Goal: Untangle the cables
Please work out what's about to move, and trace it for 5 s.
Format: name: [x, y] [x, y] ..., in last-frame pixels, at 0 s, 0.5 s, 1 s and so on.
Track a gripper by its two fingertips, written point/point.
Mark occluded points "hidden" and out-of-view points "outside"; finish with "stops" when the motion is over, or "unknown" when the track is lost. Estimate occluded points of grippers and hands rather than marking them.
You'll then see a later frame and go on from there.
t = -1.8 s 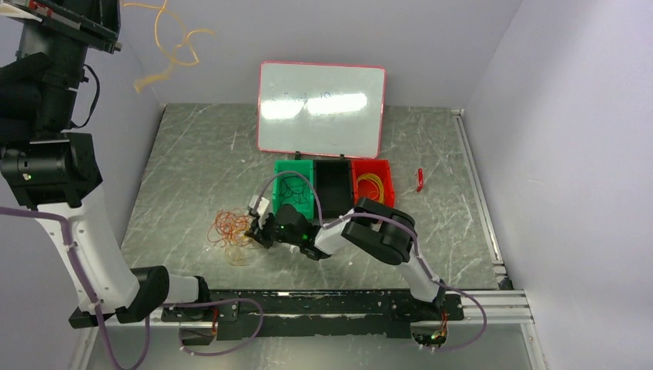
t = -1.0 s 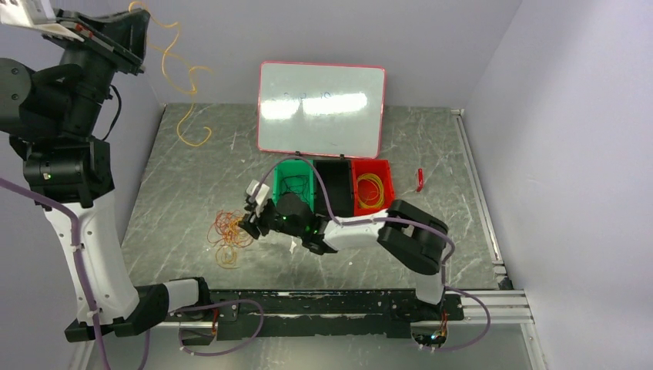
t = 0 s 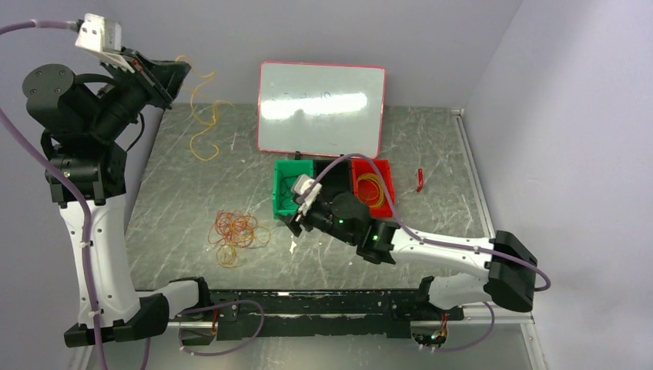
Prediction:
yellow cable: [205, 110] [246, 148] [248, 143] [250, 138] [249, 138] [251, 138] [248, 140] [247, 140] [247, 140] [255, 140] [284, 152]
robot's left gripper: [189, 64]/[190, 64] [236, 109]/[236, 109] [238, 104]/[238, 104] [237, 103]/[237, 103] [236, 103]/[236, 103] [234, 104]/[235, 104] [233, 104]/[233, 105] [233, 104]/[233, 105] [232, 105]/[232, 106] [231, 105]/[231, 105] [220, 113]/[234, 113]
robot's right gripper: [276, 212]/[290, 191] [286, 192]/[303, 170] [267, 185]/[283, 162] [250, 176]/[265, 156] [247, 168]/[261, 151] [251, 159]/[258, 152] [250, 157]/[257, 149] [250, 156]/[257, 149] [250, 154]/[255, 149] [252, 149]/[252, 149] [280, 150]/[280, 150]

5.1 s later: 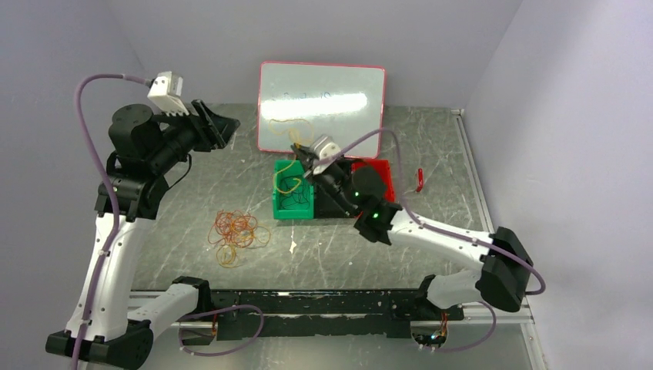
yellow cable: [292, 155] [324, 167] [359, 182] [367, 190] stops
robot's left gripper: [222, 121]/[239, 121] [225, 138]/[245, 138] [227, 149]/[247, 150] [227, 150]/[247, 151] [228, 151]/[247, 153] stops
robot's right gripper: [293, 144]/[293, 144] [329, 149]/[329, 149] [363, 167]/[364, 167] [374, 177]/[375, 177] [387, 179]/[387, 179] [395, 172]/[395, 172] [367, 178]/[367, 178] [367, 181]/[368, 181] [369, 182]/[370, 182] [366, 185]/[373, 184] [365, 176]/[382, 175]

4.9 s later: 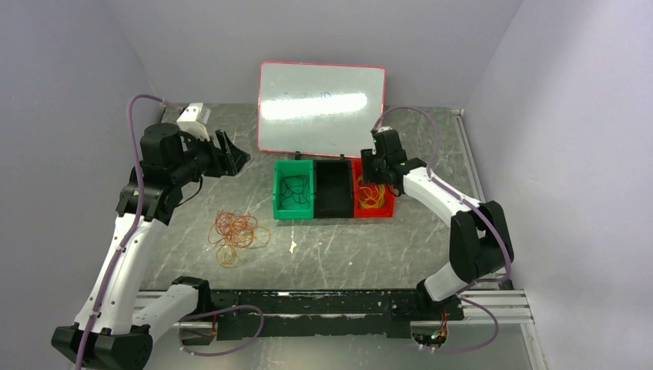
robot's left gripper: [231, 154]/[250, 156] [231, 156]/[250, 158] [231, 159]/[250, 160] [230, 160]/[249, 161] [229, 161]/[248, 162] [228, 162]/[247, 163] [230, 176]/[249, 176] [216, 182]/[235, 180] [209, 185]/[229, 183] stops
robot's right gripper: [365, 177]/[381, 176] [372, 172]/[384, 171] [375, 179]/[378, 178] [373, 182]/[373, 182] [370, 182]/[376, 181] [370, 170]/[382, 169] [367, 161]/[381, 159] [300, 204]/[312, 198] [257, 235]/[269, 231] [235, 243]/[246, 240] [236, 250]/[244, 249]

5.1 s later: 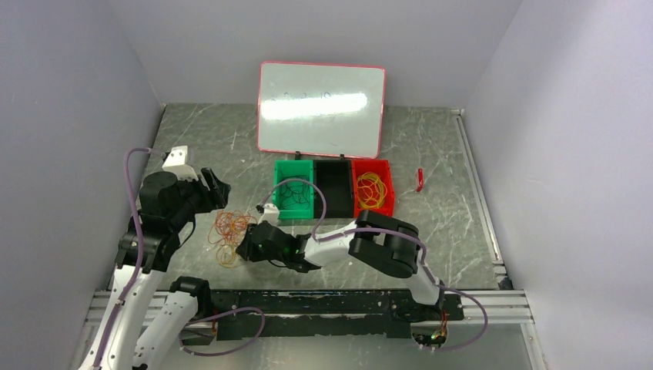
yellow cable: [235, 242] [240, 227] [245, 211] [248, 192] [248, 187] [249, 182] [247, 180] [242, 182] [235, 189] [231, 198] [251, 191]
orange cable: [232, 228] [234, 225] [237, 221] [243, 216] [248, 217] [253, 217] [254, 219] [249, 219] [245, 217] stops
robot's left gripper: [209, 187]/[230, 186] [209, 187]/[230, 186] [204, 187]/[228, 186] [195, 187]/[224, 187] [192, 180]/[223, 186] [210, 179]/[238, 190] [218, 184]/[243, 188] [215, 177]/[239, 179] [222, 180]/[238, 178] [231, 194]/[238, 191] [234, 191]/[237, 190]
robot's right gripper: [237, 250]/[241, 249] [239, 241]/[239, 241] [249, 215]/[249, 215] [241, 180]/[242, 180] [248, 175]/[248, 174] [254, 170]/[255, 169] [246, 161]/[246, 161] [238, 170]/[239, 170] [232, 174]/[232, 173] [235, 172]/[235, 171] [251, 160]/[251, 160]

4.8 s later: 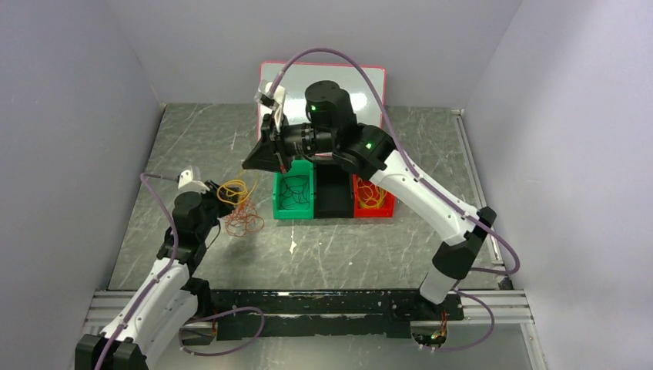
yellow cable: [237, 191] [269, 190] [266, 186] [303, 172] [333, 172] [344, 179] [318, 195] [270, 211] [267, 222] stops
robot's left gripper: [234, 191]/[237, 189] [233, 199]/[235, 198] [229, 201]/[230, 201] [227, 200]/[228, 200] [225, 201]/[226, 200] [224, 200]/[224, 200] [217, 184]/[217, 184] [210, 171]/[210, 171] [211, 167]/[211, 167] stops
robot's right gripper: [242, 165]/[243, 164] [288, 119]/[288, 119] [316, 114]/[317, 113] [435, 97]/[436, 97] [502, 100]/[502, 100] [545, 107]/[546, 107] [412, 122]/[413, 122] [342, 216]/[342, 216] [339, 233]/[347, 224] [299, 214]/[308, 202] [255, 235]/[263, 224]

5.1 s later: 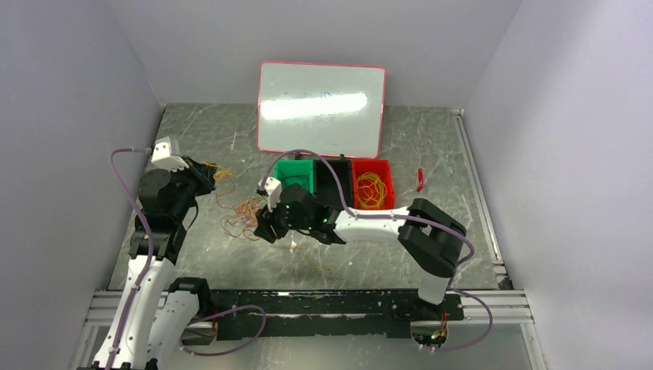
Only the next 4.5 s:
yellow cable: [265, 224] [265, 223] [271, 229] [289, 246] [289, 239] [282, 222] [277, 214] [273, 213] [273, 210] [273, 208]
robot's left gripper: [214, 164]/[214, 164] [214, 164]/[214, 164] [210, 165]/[213, 164] [202, 166]/[209, 163] [210, 173]/[222, 170] [224, 188]/[238, 188] [229, 187]/[243, 189] [235, 175]/[247, 177] [237, 182]/[246, 181] [236, 184]/[245, 182]
robot's right gripper: [254, 233]/[262, 222] [252, 219]/[253, 218] [272, 223]/[272, 223] [295, 240]/[295, 240] [288, 222]/[288, 222] [265, 198]/[265, 198] [261, 190]/[261, 190] [252, 198]/[252, 198] [247, 199]/[247, 199] [249, 194]/[249, 193]

